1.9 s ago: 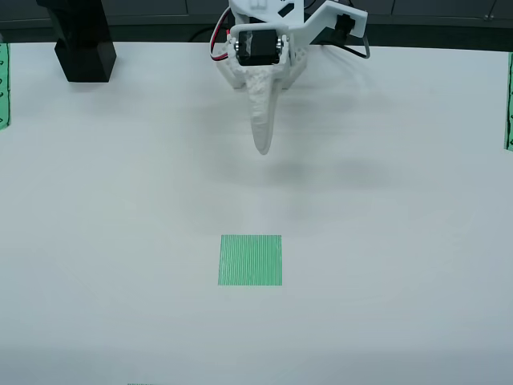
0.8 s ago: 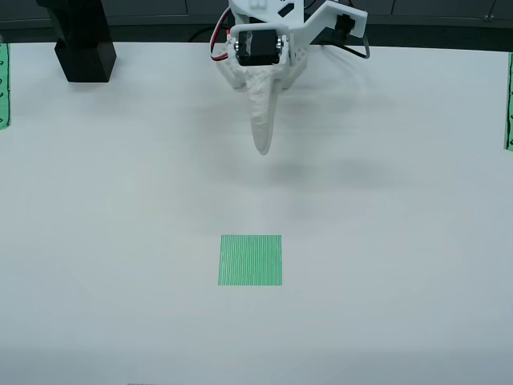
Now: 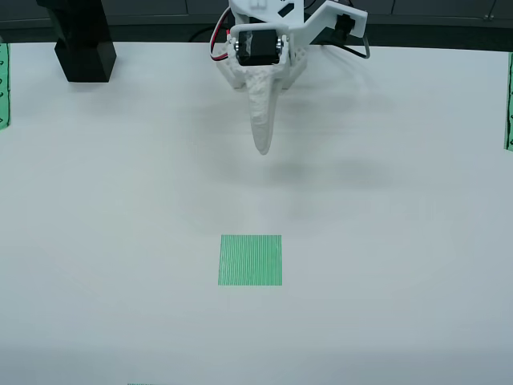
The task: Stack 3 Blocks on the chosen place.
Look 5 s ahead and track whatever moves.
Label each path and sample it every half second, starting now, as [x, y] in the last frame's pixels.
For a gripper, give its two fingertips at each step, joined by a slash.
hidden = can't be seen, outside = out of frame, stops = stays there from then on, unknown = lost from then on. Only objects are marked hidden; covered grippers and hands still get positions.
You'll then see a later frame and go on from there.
gripper: [263, 156]/[263, 156] [263, 156]/[263, 156] [256, 156]/[256, 156] [246, 141]/[246, 141] [165, 91]/[165, 91] [11, 24]/[11, 24] outside outside outside outside outside

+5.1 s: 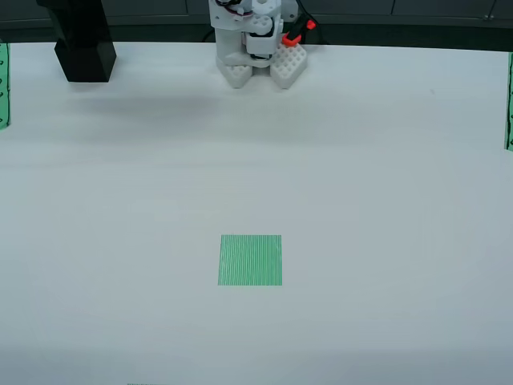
black cube: [86, 53] [86, 53] [86, 53] [86, 53] [86, 52] [86, 52] [87, 51] [83, 59] [76, 86] [74, 118] [81, 142]
black cube: [78, 18] [78, 18] [78, 18] [78, 18] [67, 56] [56, 93] [45, 131] [45, 131] [44, 138] [40, 158] [35, 178]
black cube: [66, 1] [66, 1] [66, 1] [61, 2] [41, 120] [20, 238] [0, 356] [2, 364] stops
gripper: outside outside outside outside [72, 22]/[72, 22] [67, 30]/[67, 30] [73, 7]/[73, 7] [78, 37]/[78, 37] [68, 67]/[68, 67] [74, 112]/[74, 112] [22, 129]/[22, 129]

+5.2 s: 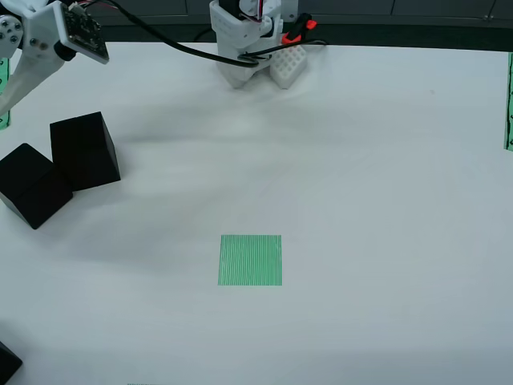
gripper: outside outside [5, 159]/[5, 159] [22, 170]/[22, 170] [19, 191]/[18, 193] [15, 230]/[15, 242] outside/[17, 286] outside/[8, 340] outside outside outside

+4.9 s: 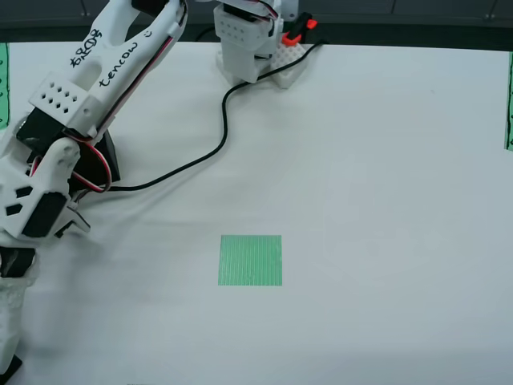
black cube: [2, 364] [5, 361] [35, 364] [71, 369] [107, 373] [114, 374] [112, 374] [99, 376] [118, 365] [118, 343] [128, 291]
gripper: outside outside outside/[36, 336] [69, 256]/[121, 276] [51, 310]/[115, 336] [86, 342]/[163, 362] [53, 359]/[135, 383] [59, 372]/outside [72, 360]/[129, 376] [159, 286]/[204, 294] [130, 271]/[186, 284]

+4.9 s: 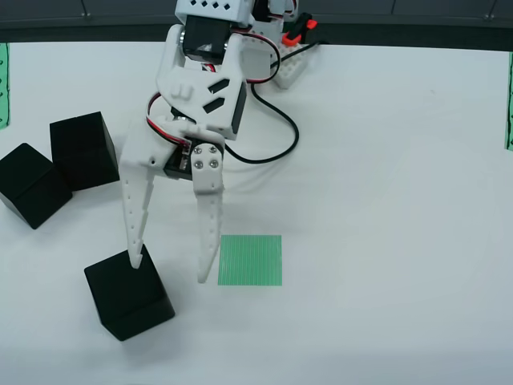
black cube: [129, 293] [126, 282] [126, 282] [126, 282] [126, 282] [126, 282] [120, 281] [184, 259] [231, 237] [236, 240] [238, 242]
gripper: [135, 273]/[183, 284] [109, 238]/[168, 259] [109, 216]/[164, 234] [58, 241]/[120, 264] [92, 261]/[157, 278] [84, 266]/[149, 284] [92, 268]/[147, 283] [162, 245]/[215, 253] [196, 228]/[251, 233] [206, 231]/[259, 236] [209, 229]/[262, 236]

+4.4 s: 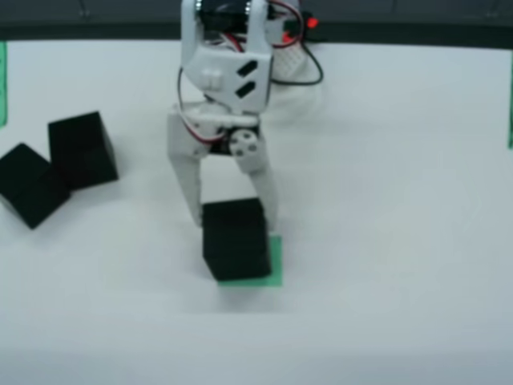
black cube: [84, 151] [84, 151] [84, 151] [84, 151] [84, 151] [84, 151] [84, 151] [86, 152] [87, 153] [111, 127] [181, 151]
gripper: [205, 230]/[258, 236] [208, 230]/[262, 236] [208, 233]/[263, 240] [207, 229]/[269, 237] [162, 133]/[223, 149] [100, 96]/[113, 128] [76, 106]/[81, 141] [87, 135]/[95, 170] [90, 139]/[98, 169] [101, 103]/[118, 130] [154, 130]/[204, 149]

